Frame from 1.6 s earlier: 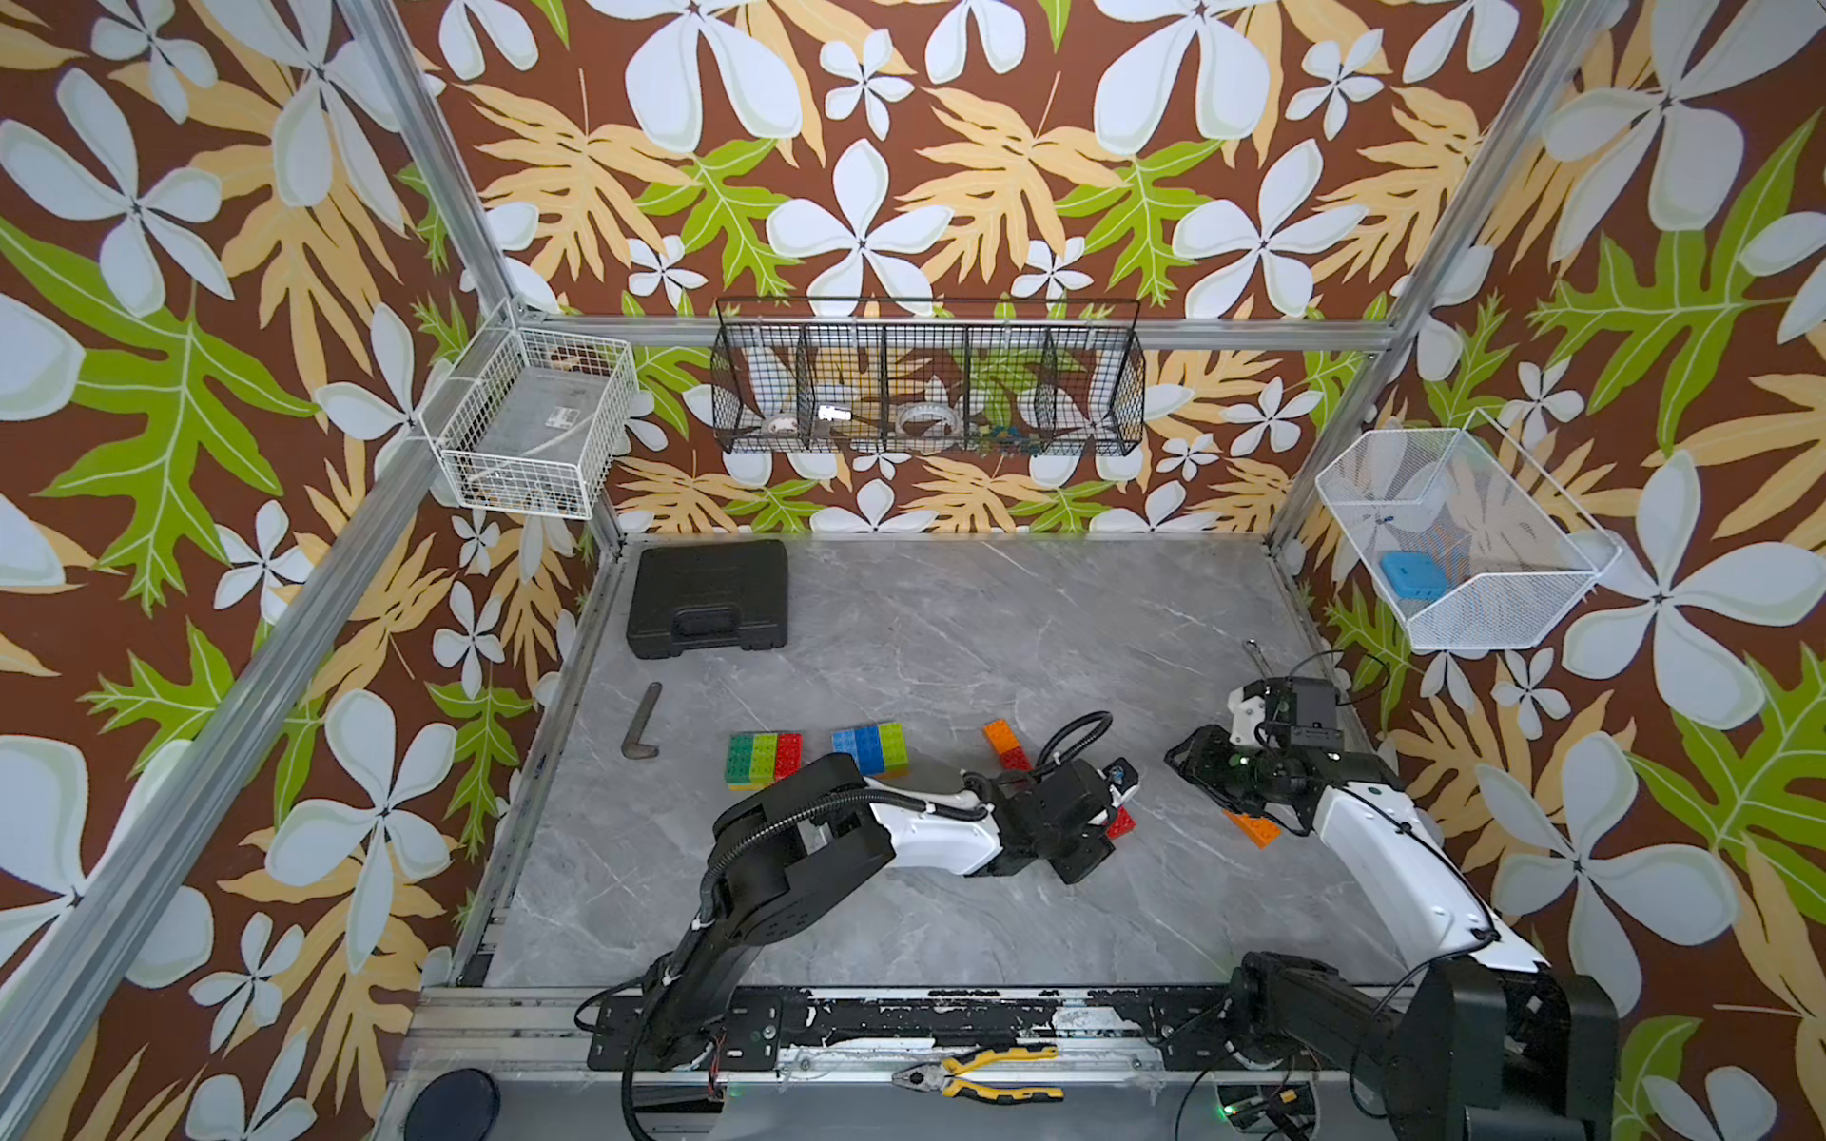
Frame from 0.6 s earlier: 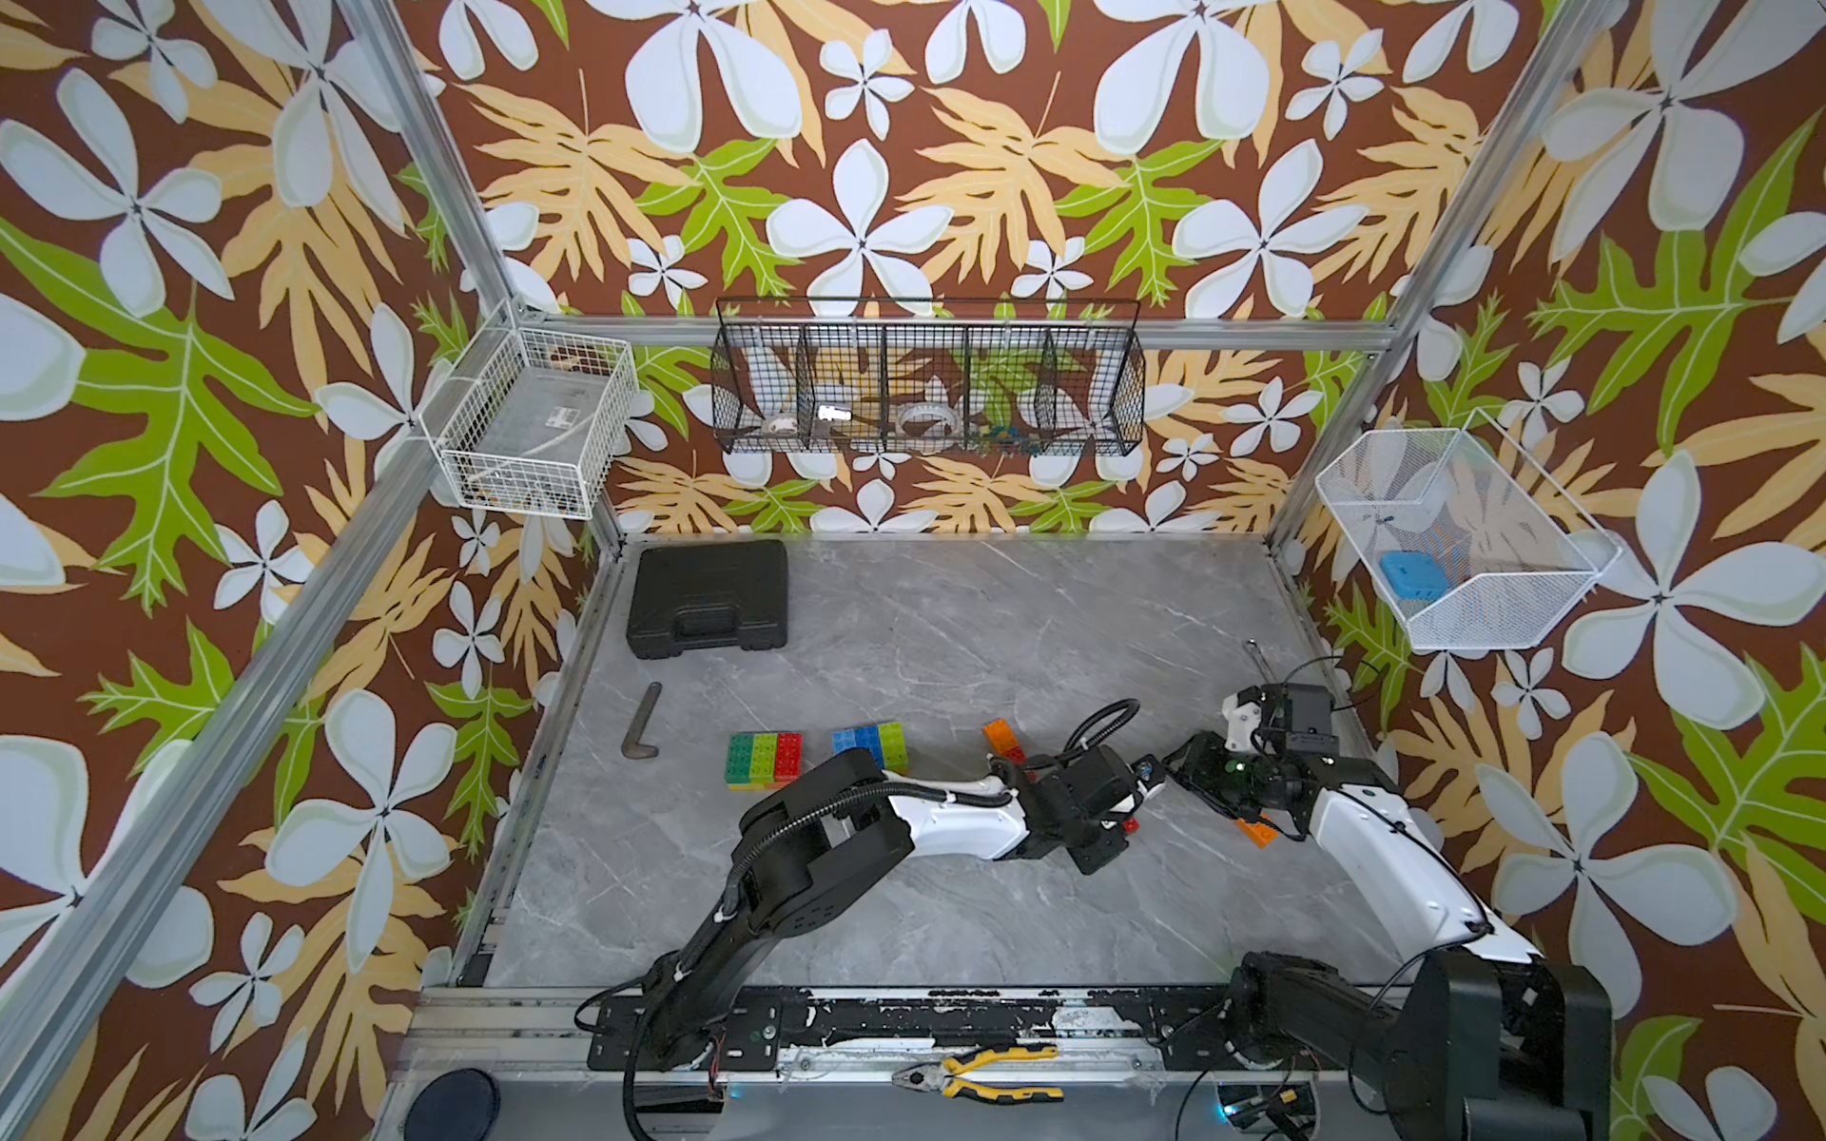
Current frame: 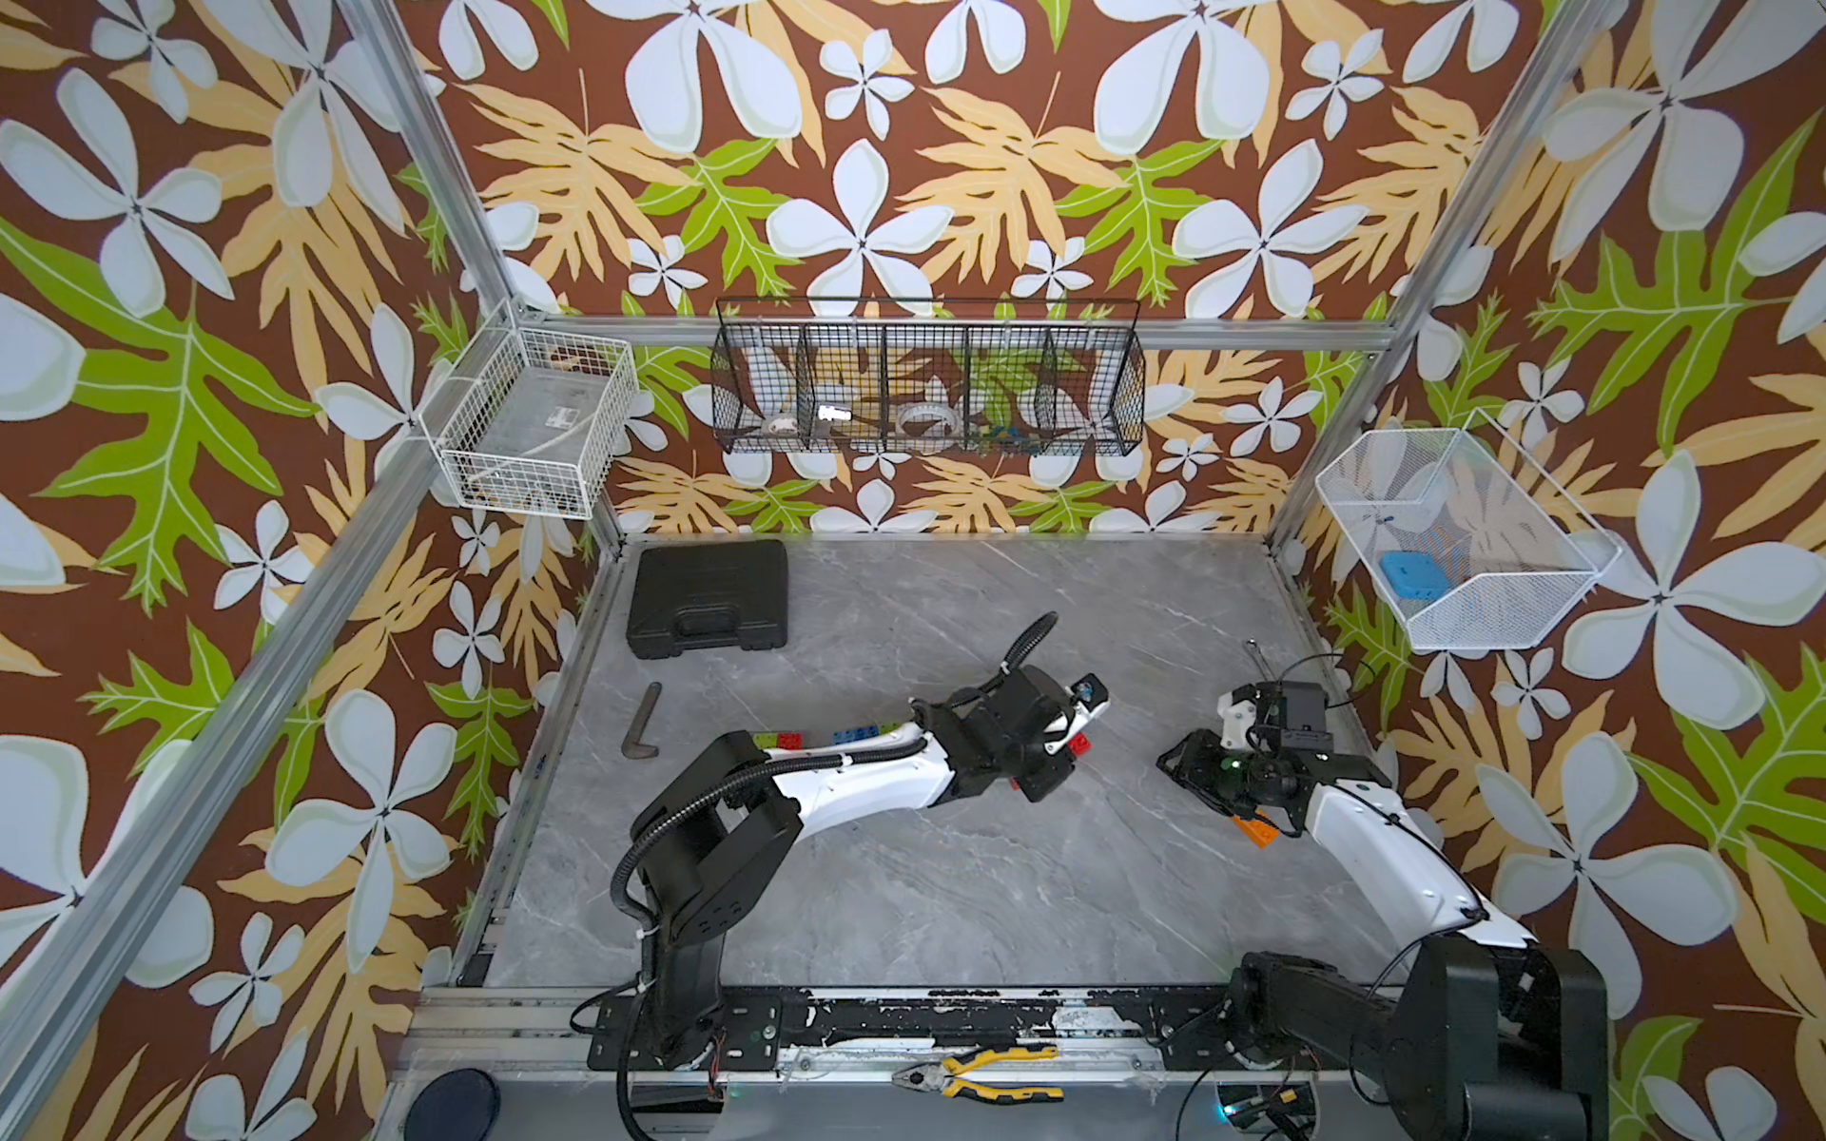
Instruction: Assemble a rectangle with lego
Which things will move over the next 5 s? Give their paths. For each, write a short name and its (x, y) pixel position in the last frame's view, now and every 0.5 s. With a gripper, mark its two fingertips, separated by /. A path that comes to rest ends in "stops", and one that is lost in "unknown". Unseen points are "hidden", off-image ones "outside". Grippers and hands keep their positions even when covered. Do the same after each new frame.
red lego brick: (1070, 742) (1051, 739) (1032, 737) stops
robot's left gripper: (1059, 742)/(1074, 761) (1019, 730)/(1033, 747) stops
robot's right gripper: (1158, 762)/(1179, 777) (1125, 758)/(1146, 771) (1121, 754)/(1142, 767) (1121, 753)/(1142, 765) (1119, 754)/(1140, 766) (1119, 754)/(1139, 766) (1118, 753)/(1137, 765) (1079, 741)/(1100, 751) (1033, 723)/(1049, 731) stops

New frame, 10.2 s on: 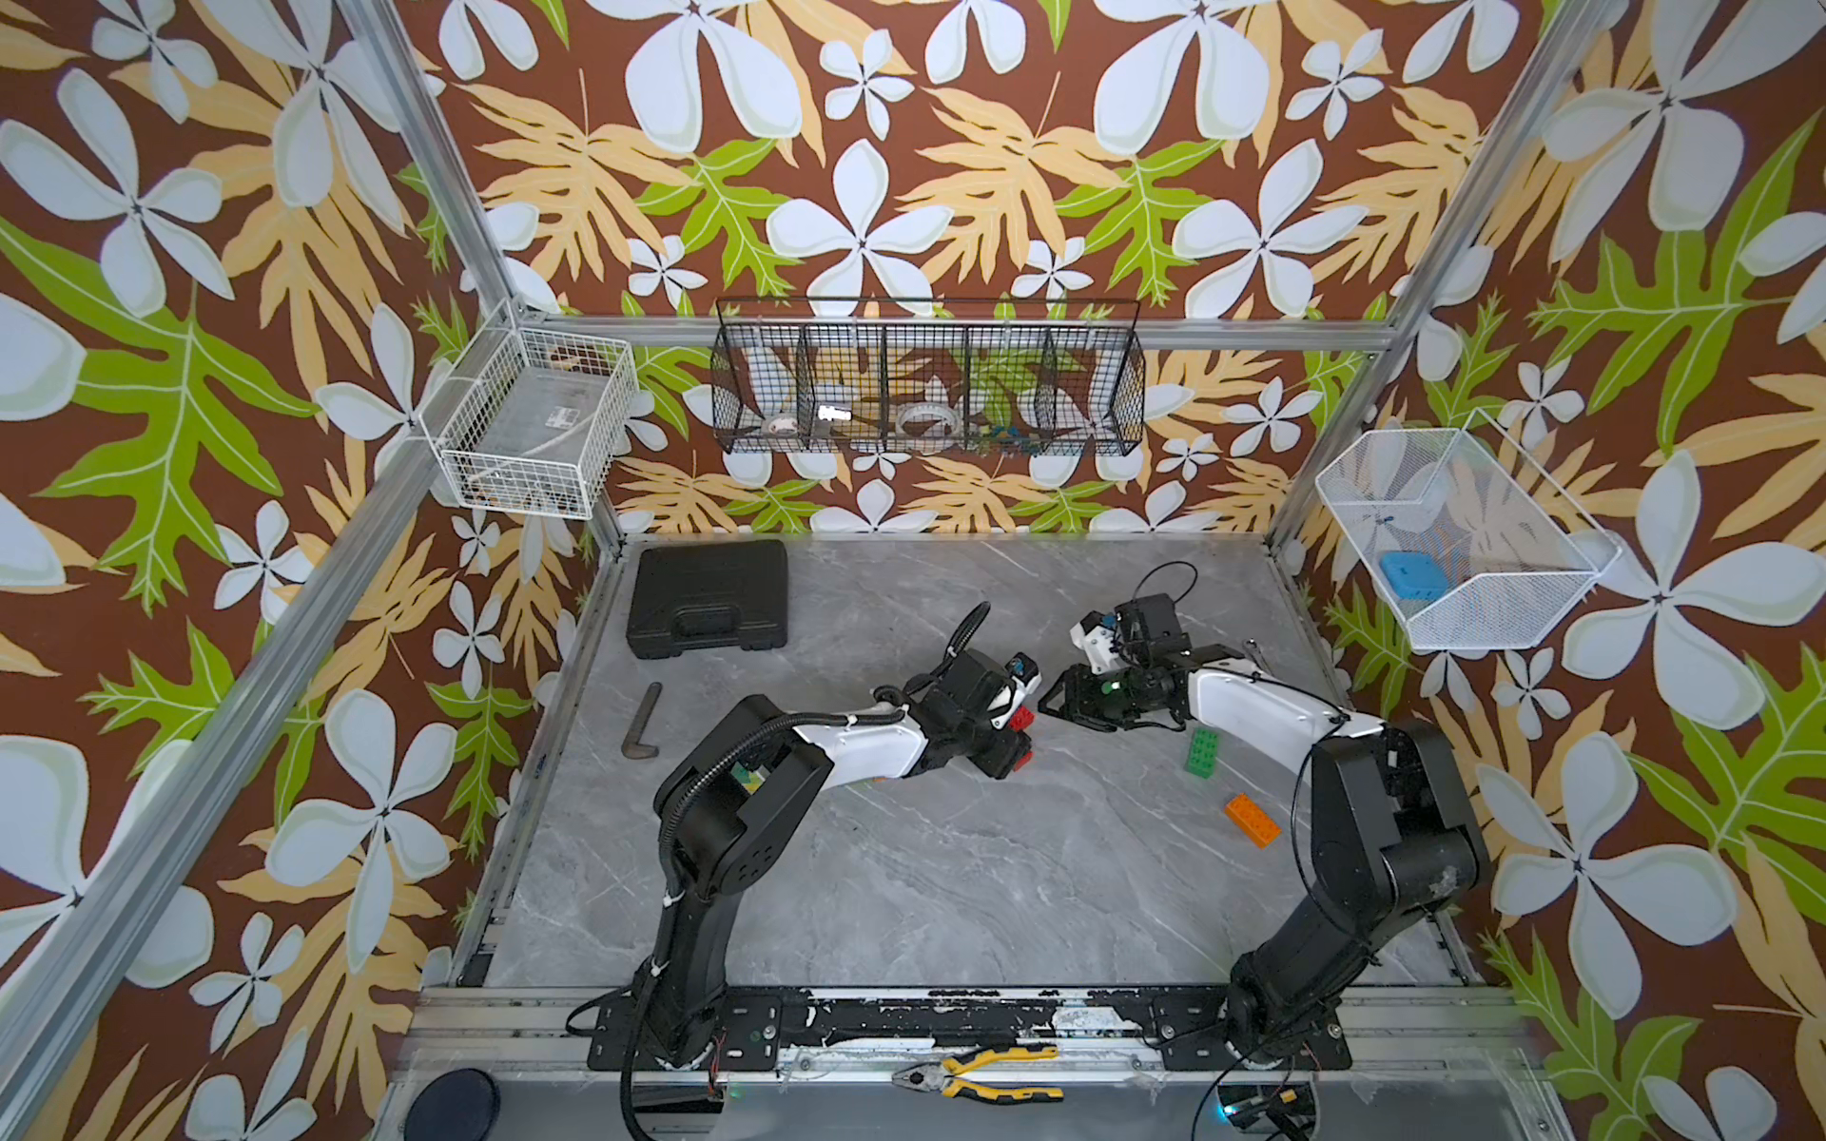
robot's left gripper: (996, 722)/(1028, 749) (995, 714)/(1028, 741) (943, 671)/(977, 686) (914, 672)/(950, 682) (920, 674)/(955, 683) (923, 674)/(957, 684) (898, 677)/(931, 682) stops
robot's right gripper: (1039, 707)/(1056, 713) (1038, 706)/(1055, 712) (1018, 689)/(1053, 693) (1001, 716)/(1044, 711) (995, 720)/(1037, 715) (999, 715)/(1031, 710) (989, 717)/(1022, 710) stops

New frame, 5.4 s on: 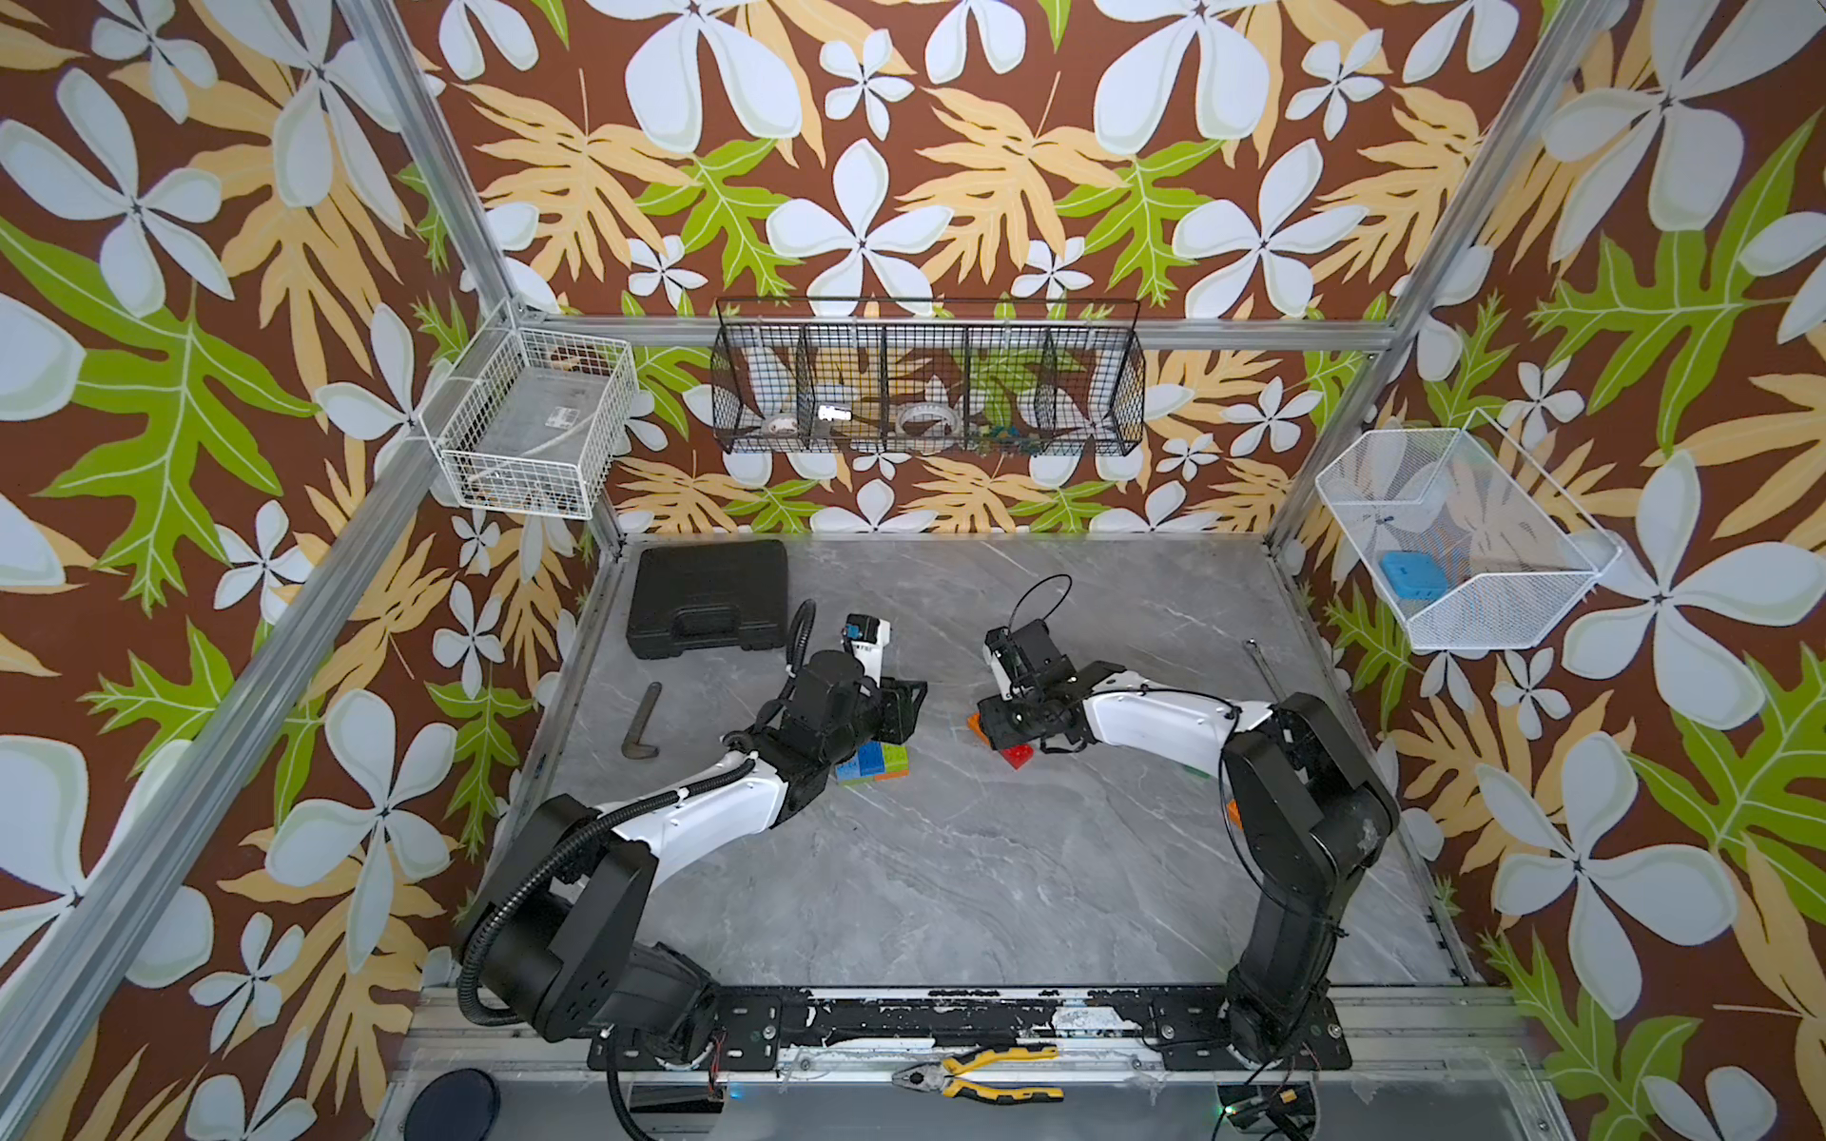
robot's right gripper: (985, 729)/(1018, 718) (989, 739)/(1022, 727) (999, 713)/(1034, 704) (941, 842)/(982, 812) (1011, 773)/(1051, 747) (993, 766)/(1027, 741) (989, 758)/(1015, 740) (992, 756)/(1010, 743) (996, 735)/(1030, 714) (1052, 804)/(1068, 801) (1030, 789)/(1043, 789)

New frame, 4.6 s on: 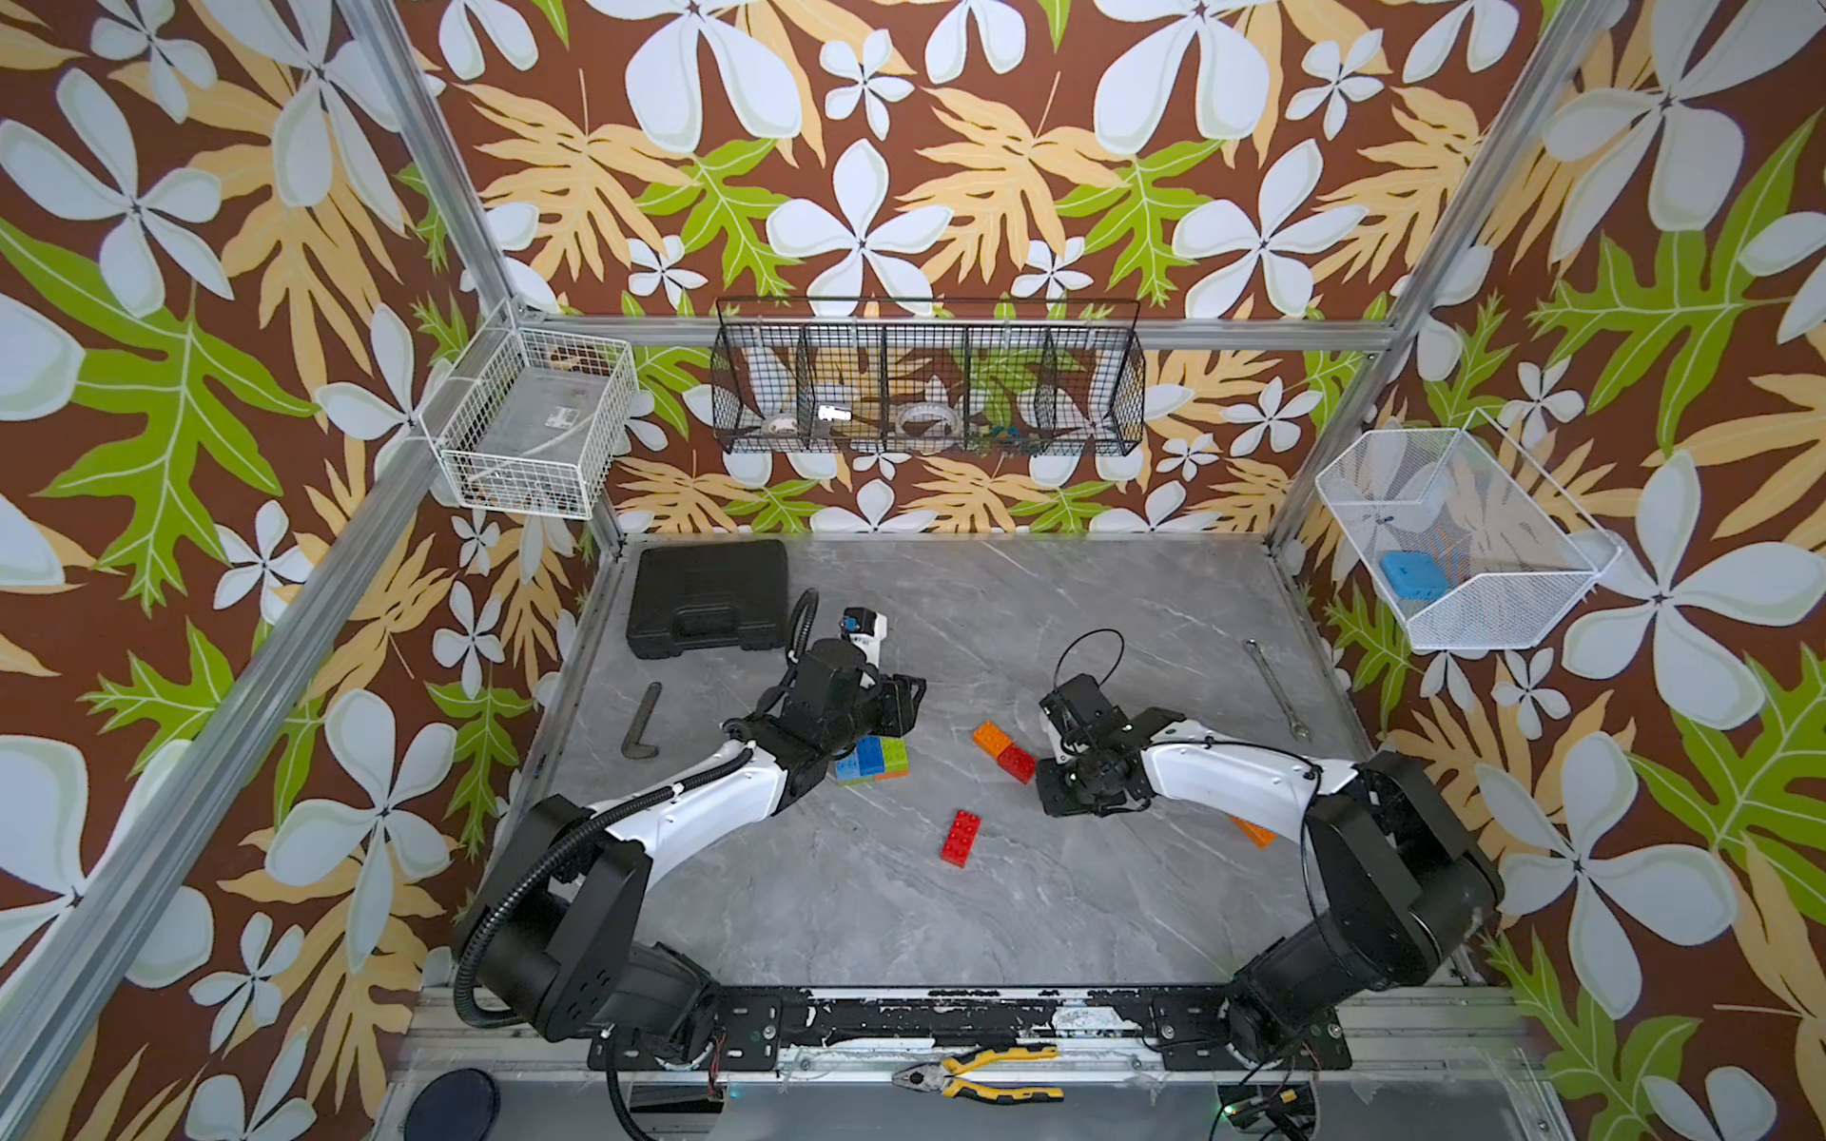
robot's left gripper: (892, 682)/(924, 684) (891, 686)/(922, 688) (886, 684)/(918, 686) (828, 684)/(866, 679) (947, 824)/(984, 832) (958, 831)/(982, 838) (953, 833)/(978, 842) (970, 744)/(992, 751) (1024, 713)/(1044, 723) (1010, 724)/(1028, 735) (1006, 730)/(1024, 742)
robot's right gripper: (1044, 801)/(1059, 799) (1028, 787)/(1042, 787) (1029, 786)/(1045, 786) (964, 820)/(1007, 814) (1051, 778)/(1086, 784) (1051, 784)/(1085, 789) (1048, 789)/(1080, 793) (1072, 784)/(1102, 789) (1079, 770)/(1105, 776) stops

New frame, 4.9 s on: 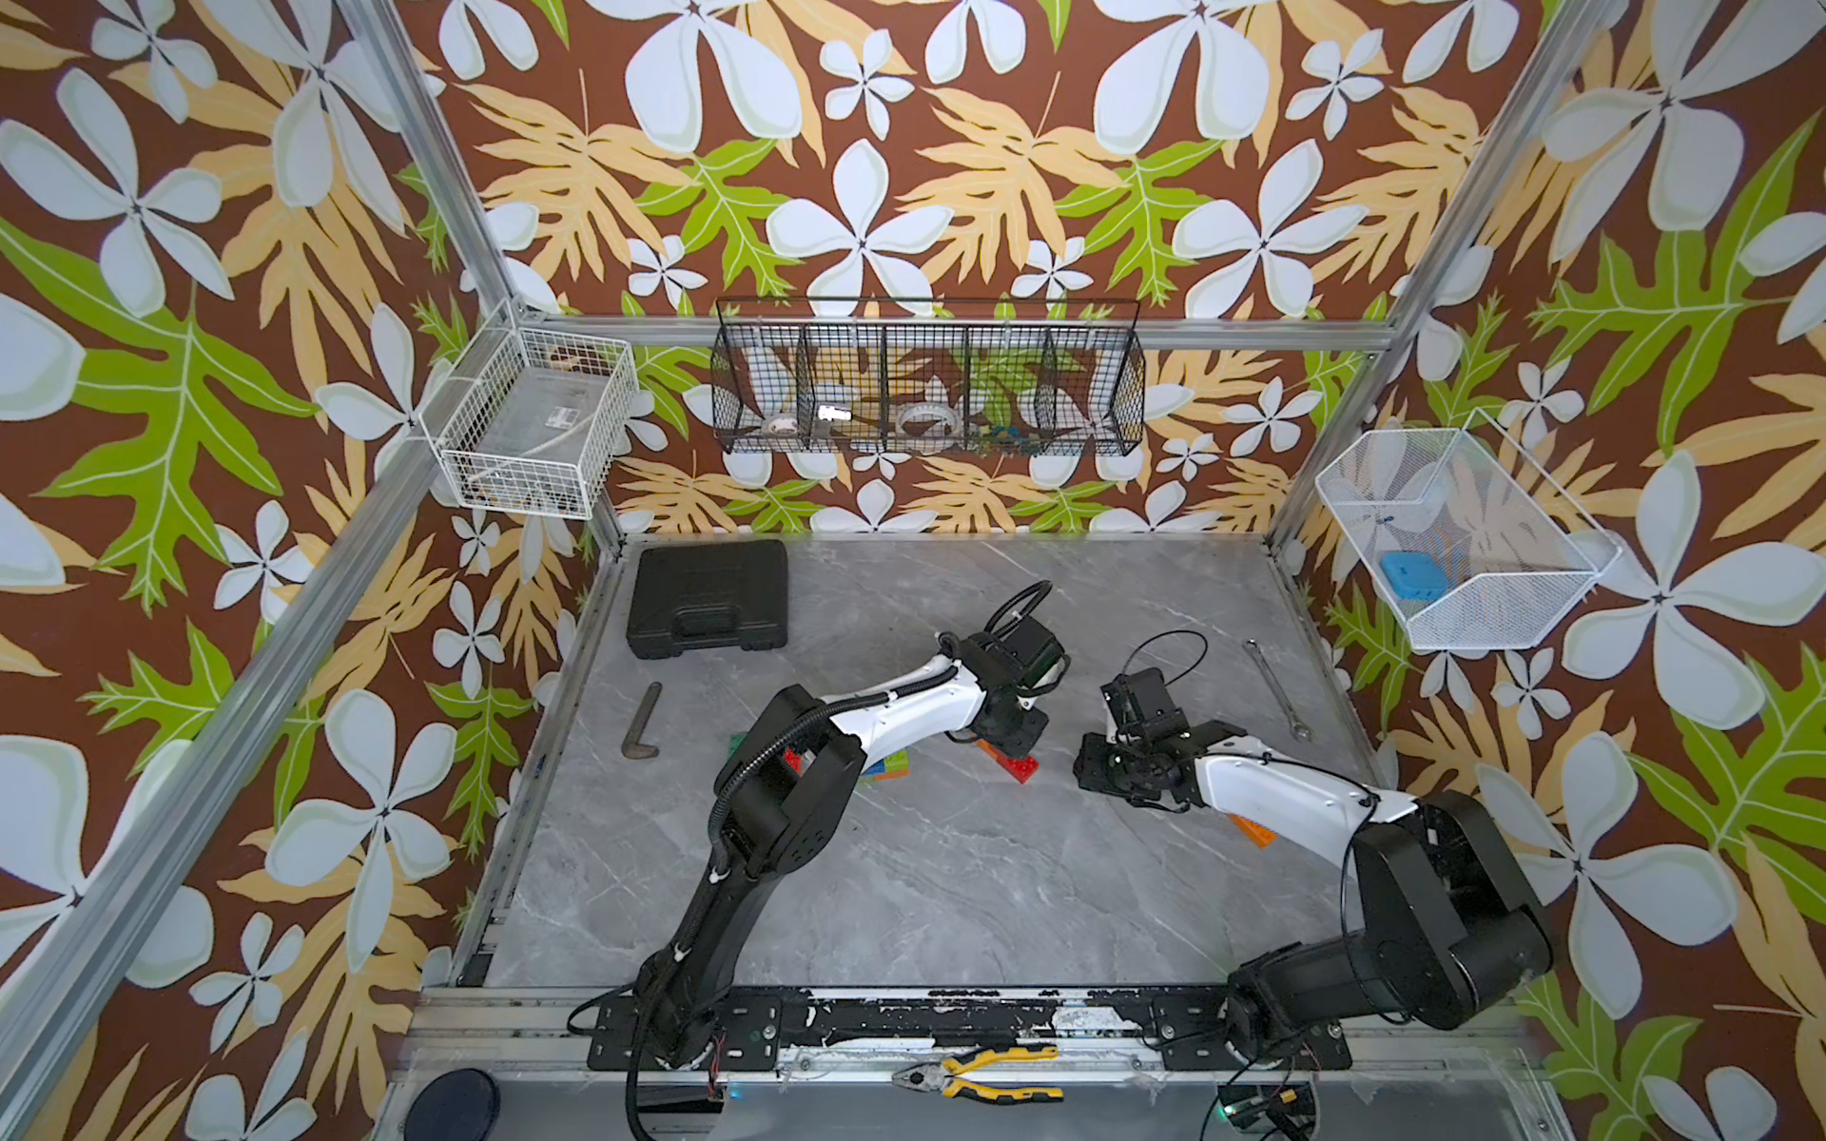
orange and red lego strip: (1004, 750) (1006, 750) (1007, 750) (1008, 749) (995, 758) (972, 773) (970, 773) (969, 772) (965, 771) (992, 774) (1007, 776)
robot's left gripper: (1006, 730)/(1024, 741) (1007, 728)/(1024, 740) (1006, 729)/(1024, 741) (1001, 736)/(1019, 747) (1006, 728)/(1024, 738) (988, 736)/(1018, 754) (963, 678)/(998, 691) (864, 685)/(904, 683) stops
robot's right gripper: (1075, 769)/(1099, 774) (1076, 768)/(1099, 773) (1076, 762)/(1098, 767) (1074, 756)/(1095, 760) (1075, 755)/(1094, 759) (1072, 757)/(1090, 761) (1054, 754)/(1060, 756) (965, 751)/(966, 751) (962, 760)/(964, 760) (988, 760)/(990, 760) (1005, 712)/(1023, 709)

